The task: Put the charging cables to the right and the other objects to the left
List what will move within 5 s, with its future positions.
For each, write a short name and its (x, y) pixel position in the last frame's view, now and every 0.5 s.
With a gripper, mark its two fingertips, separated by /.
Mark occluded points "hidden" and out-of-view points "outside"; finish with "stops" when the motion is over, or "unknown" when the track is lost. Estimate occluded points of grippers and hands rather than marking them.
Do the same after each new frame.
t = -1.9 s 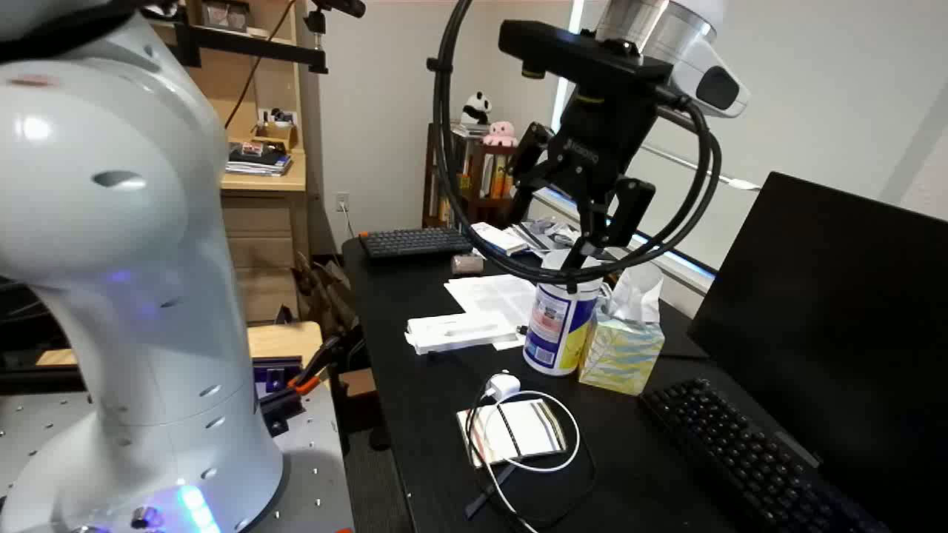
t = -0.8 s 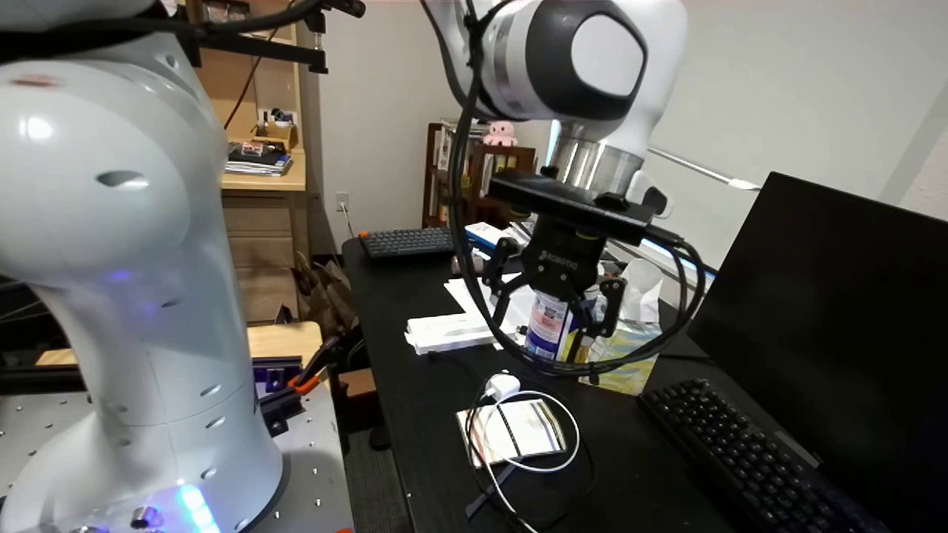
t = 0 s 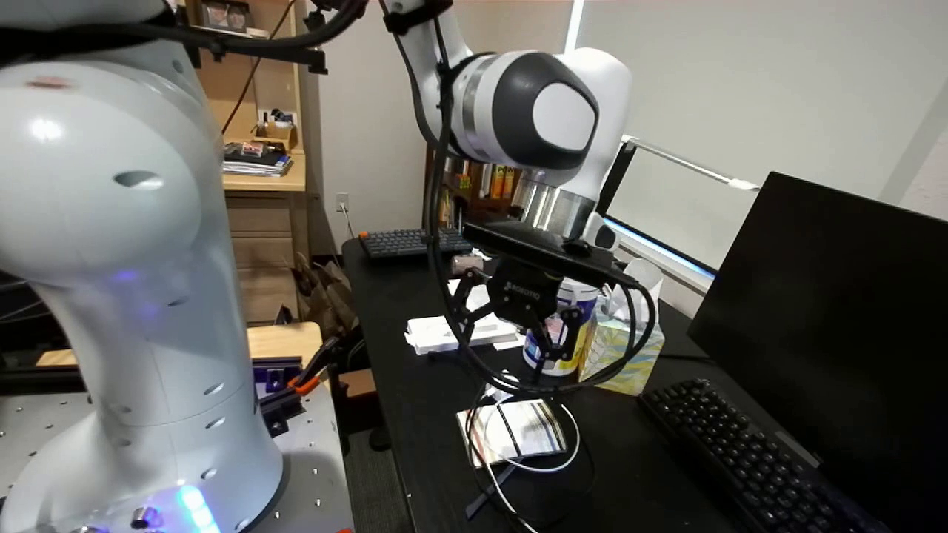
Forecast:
white charging cable with adapter: (521, 434) (521, 434) (521, 434) (520, 435) (514, 438) (511, 441) (510, 443) (510, 422) (523, 392) (561, 350) (632, 335)
black charging cable: (527, 460) (527, 460) (527, 460) (527, 460) (526, 460) (525, 461) (524, 460) (521, 439) (520, 405) (538, 357) (595, 344)
striped pouch: (512, 432) (512, 432) (512, 432) (509, 432) (498, 432) (504, 433) (510, 435) (499, 446) (492, 456) stops
gripper: (531, 383)/(465, 355) (507, 412)/(448, 393) (486, 441)/(428, 430) (484, 442)/(433, 435) (468, 443)/(444, 440) (455, 440)/(452, 439) (464, 431)/(460, 431) (473, 390)/(469, 389) (502, 339)/(498, 337) (538, 273)/(533, 271) (617, 237)/(612, 234)

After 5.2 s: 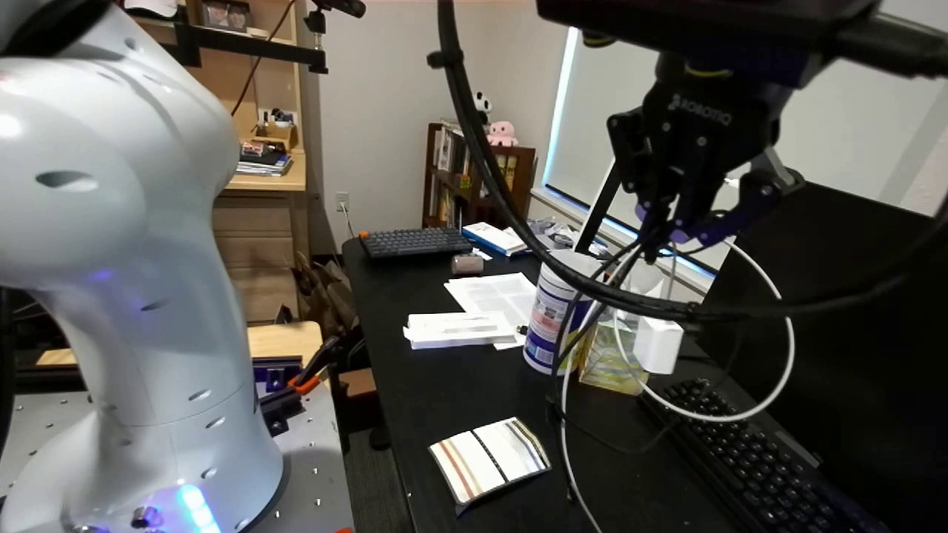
white charging cable with adapter: (675, 352) (707, 448) (692, 480) (706, 495) hidden hidden hidden hidden hidden hidden hidden
black charging cable: (627, 366) (650, 439) (622, 466) (639, 483) hidden hidden hidden hidden hidden hidden hidden
gripper: (652, 256)/(647, 252) (709, 358)/(704, 352) (699, 416)/(694, 409) (712, 429)/(707, 422) outside outside outside outside outside outside outside

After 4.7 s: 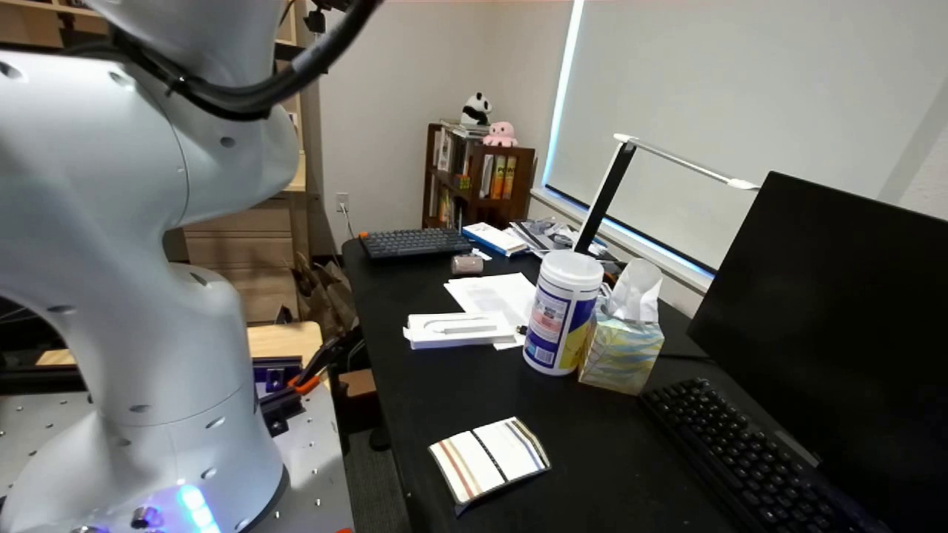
gripper: outside outside outside outside outside outside/(871, 315) (709, 505)/(623, 398) outside/(522, 452) outside/(519, 449) (520, 529)/(473, 440) outside/(476, 473)

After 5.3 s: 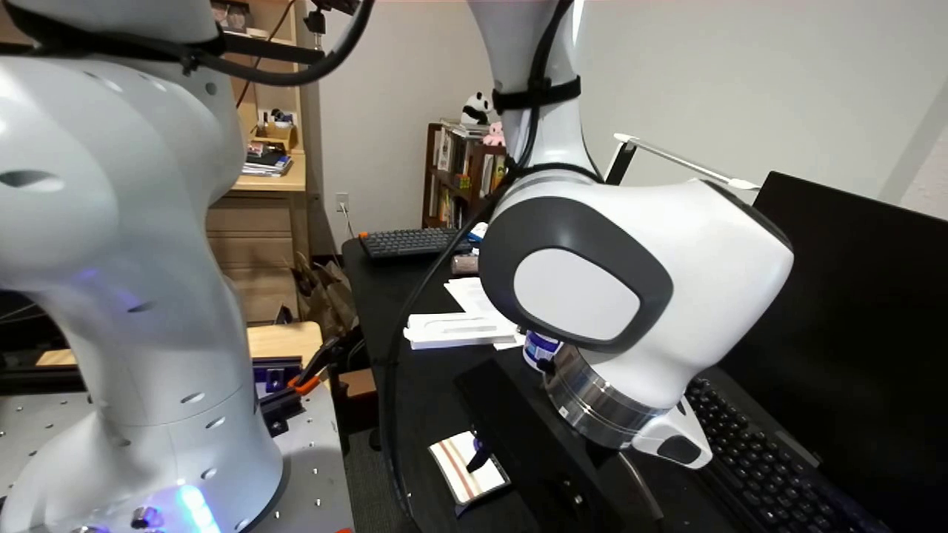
striped pouch: (489, 460) (489, 460) (489, 460) (489, 460) (489, 460) (489, 460) (487, 456) (484, 448) (492, 451) (505, 460) (518, 468)
dark pen: (490, 487) (490, 487) (490, 487) (490, 487) (490, 487) (490, 487) (486, 480) (479, 468) stops
gripper: outside/(476, 473) outside/(453, 469) outside/(444, 469) (488, 522)/(445, 458) (491, 517)/(448, 455) (491, 510)/(449, 451) (484, 495)/(450, 445) (471, 483)/(456, 460) (466, 472)/(465, 471) (475, 479)/(473, 476) (499, 487)/(497, 483)

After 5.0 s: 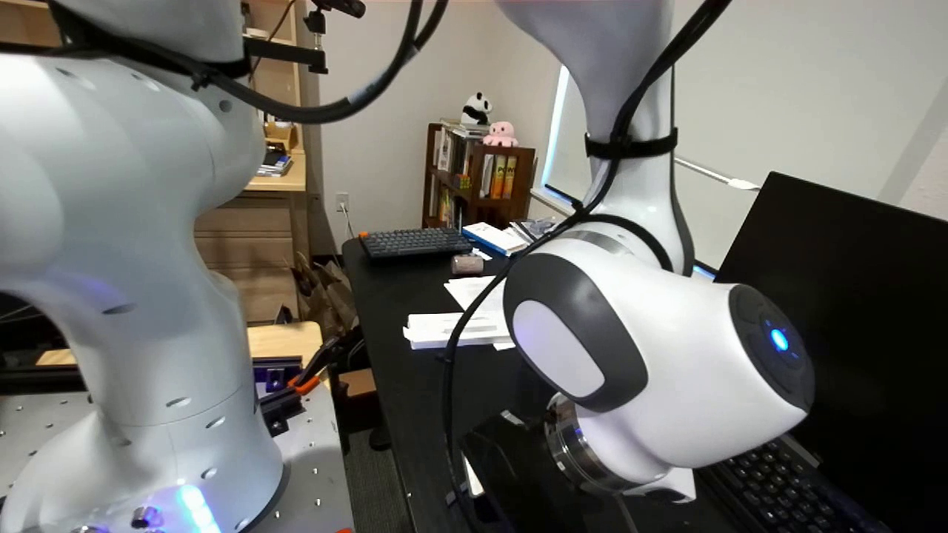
striped pouch: (518, 468) (519, 473) (520, 479) (520, 483) (520, 483) (520, 483) (518, 483) (510, 477) (499, 467) (514, 468) (580, 493)
dark pen: (478, 471) (482, 471) (485, 472) (487, 472) (487, 472) (487, 472) (487, 473) (484, 473) (479, 470) (484, 477) (524, 504)
gripper: (499, 487)/(497, 483) (571, 471)/(568, 467) (605, 465)/(593, 446) (556, 490)/(523, 438) (563, 527)/(520, 453) outside/(516, 467) (541, 530)/(506, 461) (527, 515)/(506, 470) (515, 498)/(511, 489) (523, 486)/(522, 483) (591, 490)/(589, 487)

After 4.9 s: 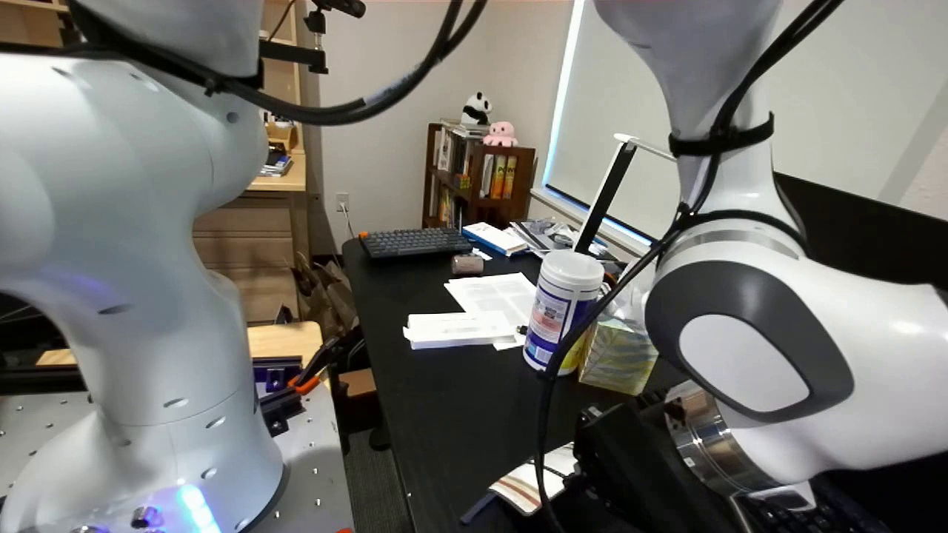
striped pouch: (550, 477) (650, 521) (693, 527) hidden hidden hidden hidden hidden hidden hidden hidden
dark pen: (495, 493) (569, 520) (569, 520) (569, 520) (569, 520) (569, 520) hidden hidden hidden hidden hidden
gripper: (568, 487)/(567, 484) (660, 497)/(658, 494) outside outside outside outside outside outside outside outside outside

